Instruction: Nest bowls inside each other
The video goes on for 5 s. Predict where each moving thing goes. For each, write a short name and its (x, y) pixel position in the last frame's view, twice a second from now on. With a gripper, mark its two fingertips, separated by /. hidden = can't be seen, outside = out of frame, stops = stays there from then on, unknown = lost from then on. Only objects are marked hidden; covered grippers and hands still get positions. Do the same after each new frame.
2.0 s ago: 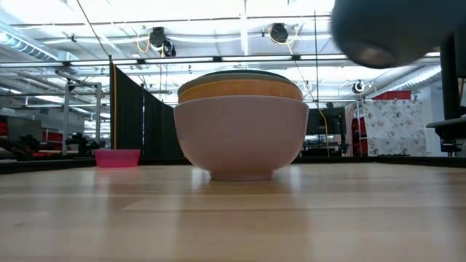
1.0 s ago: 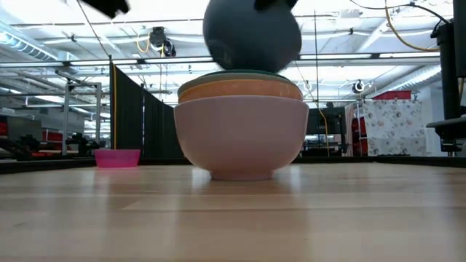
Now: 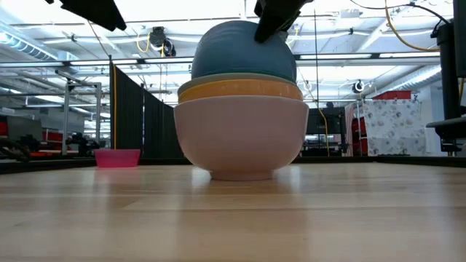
small magenta bowl: (117, 158) (117, 158) (117, 158) (117, 158) (117, 158) (117, 158) (117, 158) (118, 158) (121, 158) (125, 158) (126, 115)
robot's left gripper: (116, 28)/(125, 28) (110, 39)/(117, 40) (126, 71)/(131, 74) (128, 91)/(132, 92) (120, 126)/(126, 126) (123, 142)/(129, 144) (123, 146)/(125, 146) (130, 147)/(130, 147) (133, 154)/(137, 154) (132, 154)/(133, 154) (132, 101)/(132, 101)
robot's right gripper: (261, 41)/(259, 45) outside outside outside/(386, 1) (398, 4)/(390, 9) outside/(393, 6) outside/(393, 5) outside/(398, 3) stops

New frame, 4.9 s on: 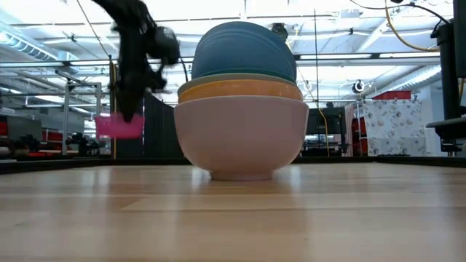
blue bowl: (244, 66) (244, 66) (244, 66) (244, 66) (242, 77) (241, 84) (237, 84) stops
small magenta bowl: (119, 126) (153, 70) (187, 18) (221, 27) (224, 41) (230, 49) (232, 70) hidden hidden hidden hidden
robot's left gripper: (128, 114)/(128, 114) (158, 52)/(158, 52) outside (227, 3)/(227, 3) (223, 19)/(223, 19) (232, 31)/(232, 31) (228, 60)/(228, 60) (230, 65)/(229, 60) (226, 25)/(226, 2) outside (168, 10)/(168, 10)
robot's right gripper: outside/(396, 3) (410, 3)/(400, 10) outside/(423, 8) outside/(425, 7) outside outside outside/(434, 2) outside/(435, 1) outside/(408, 1) outside (336, 8)/(336, 8)

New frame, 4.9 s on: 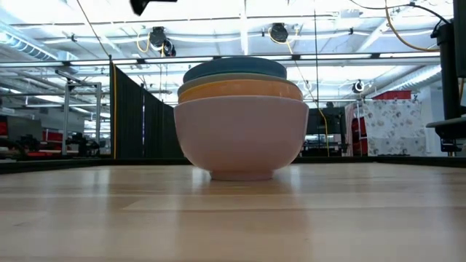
robot's left gripper: (175, 1)/(175, 1) (143, 47)/(143, 47) (128, 88)/(128, 88) (127, 93)/(127, 93) (121, 94)/(121, 94) (111, 64)/(111, 64) (100, 54)/(100, 54) stops
robot's right gripper: outside (343, 30)/(343, 30) (352, 54)/(352, 54) (354, 66)/(354, 66) (357, 74)/(357, 74) (358, 72)/(358, 72) (358, 71)/(358, 71) (359, 58)/(359, 58) (363, 59)/(363, 59) (367, 65)/(367, 65) (369, 55)/(369, 55)

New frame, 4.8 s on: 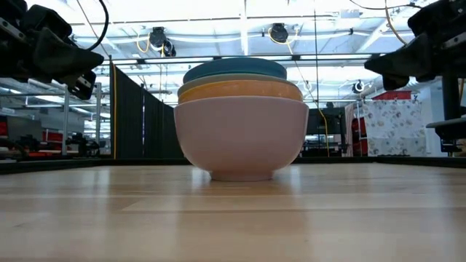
robot's left gripper: (100, 54)/(100, 54) (103, 56)/(103, 56) (103, 56)/(103, 56) (105, 61)/(105, 61) (106, 65)/(106, 65) (103, 54)/(103, 54) (105, 55)/(105, 55) stops
robot's right gripper: (365, 63)/(365, 63) (373, 48)/(373, 48) (375, 51)/(375, 51) stops

